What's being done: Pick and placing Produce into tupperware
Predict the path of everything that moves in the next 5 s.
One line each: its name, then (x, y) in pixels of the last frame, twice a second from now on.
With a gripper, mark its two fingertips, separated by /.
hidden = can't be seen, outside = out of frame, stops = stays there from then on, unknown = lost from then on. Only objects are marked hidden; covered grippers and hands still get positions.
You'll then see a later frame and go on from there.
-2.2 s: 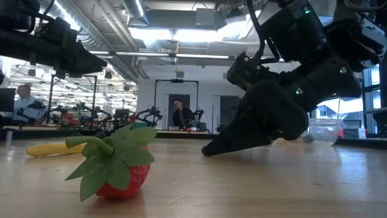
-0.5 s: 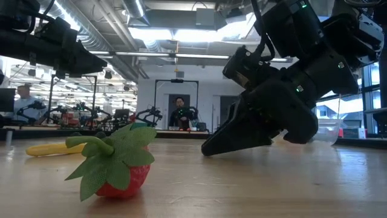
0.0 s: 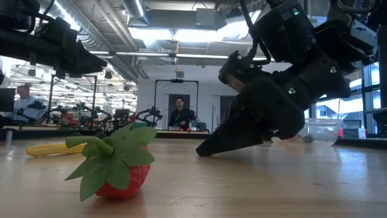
robot's left gripper: (103, 69)/(106, 65) (103, 69)/(106, 65) (103, 69)/(106, 65) (103, 69)/(106, 65) (103, 69)/(106, 65) (103, 69)/(106, 65) (103, 69)/(106, 65) (103, 66)/(106, 62) (103, 66)/(106, 62) (102, 75)/(107, 71) (115, 82)/(123, 80)
robot's right gripper: (203, 165)/(204, 163) (203, 163)/(203, 162) (224, 102)/(226, 103) (286, 102)/(289, 102) (292, 118)/(296, 118) (292, 119)/(296, 119) (285, 118)/(294, 118) (252, 68)/(259, 71) (247, 48)/(250, 56) (250, 50)/(251, 62) (246, 37)/(246, 49)

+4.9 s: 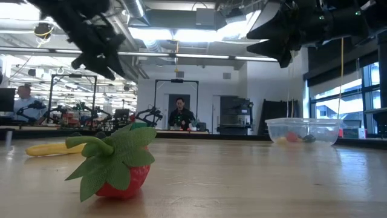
small red strawberry: hidden hidden hidden hidden hidden hidden hidden (154, 97) (191, 85) (254, 65) (280, 81)
robot's left gripper: (115, 79)/(123, 76) (120, 96)/(128, 96) (111, 121)/(119, 123) (117, 127)/(124, 129) (115, 131)/(122, 133) (114, 132)/(121, 134) (116, 136)/(118, 136) (125, 125)/(125, 125) (198, 63)/(198, 63) (260, 63)/(260, 63) (284, 85)/(284, 85)
robot's right gripper: (246, 37)/(246, 49) (246, 37)/(246, 49) (246, 36)/(246, 49) (246, 37)/(246, 49) (246, 37)/(246, 49) (246, 37)/(246, 49) (246, 37)/(246, 49) (247, 34)/(247, 47) outside outside outside

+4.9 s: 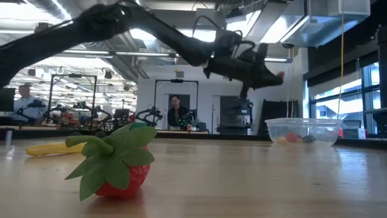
small red strawberry: (280, 76) (281, 98) (281, 100) (287, 114) (292, 129) (296, 137) stops
robot's left gripper: (282, 80)/(282, 80) (283, 102)/(283, 102) (283, 105)/(283, 105) (280, 110)/(281, 109) (283, 105)/(283, 104) (254, 60)/(255, 59) (225, 17)/(227, 14) outside outside (120, 54)/(116, 46) (104, 63)/(92, 49)

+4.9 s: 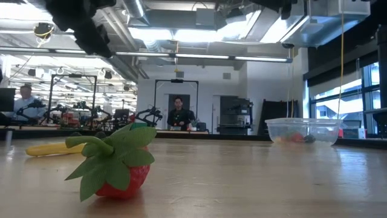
yellow baby corn: (58, 149) (58, 149) (58, 149) (58, 149) (56, 148) (49, 147) (69, 134) (134, 104) (199, 73) (242, 74) (272, 95)
robot's left gripper: (107, 57)/(98, 45) (90, 98)/(78, 83) (61, 130)/(50, 121) (57, 155)/(51, 154) (47, 157)/(44, 157) (41, 154)/(38, 156) (30, 153)/(27, 155) (82, 124)/(82, 124) (205, 68)/(205, 68) (266, 69)/(266, 69) (287, 94)/(287, 94)
robot's right gripper: outside outside outside outside outside outside/(249, 0) outside/(249, 0) outside/(249, 0) outside outside outside

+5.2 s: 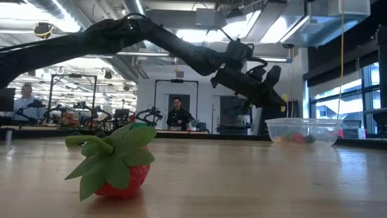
yellow baby corn: (284, 103) (284, 104) (287, 108) (291, 131) stops
robot's left gripper: (285, 103)/(285, 103) (285, 105)/(285, 105) (285, 105)/(288, 103) (283, 98)/(291, 93) (227, 57)/(230, 52) (168, 17)/(169, 10) (123, 15)/(125, 8) (96, 74)/(102, 70) (103, 100)/(113, 96) (101, 126)/(112, 126) (95, 135)/(106, 136)

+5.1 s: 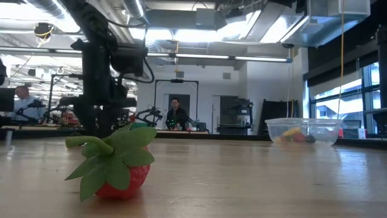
dark blackberry: (100, 137) (100, 137) (115, 129) hidden hidden hidden (190, 3) stops
robot's left gripper: (93, 138)/(104, 139) (95, 141)/(105, 143) (102, 140)/(106, 140) (169, 60)/(172, 58) (189, 13)/(190, 8) (192, 3)/outside (192, 3)/outside (193, 3)/outside (193, 1)/outside (193, 1)/outside (194, 1)/outside
robot's right gripper: outside outside outside/(261, 0) outside/(257, 15) outside/(224, 12) outside/(206, 16) outside/(186, 6) outside/(186, 9) outside/(186, 2) stops

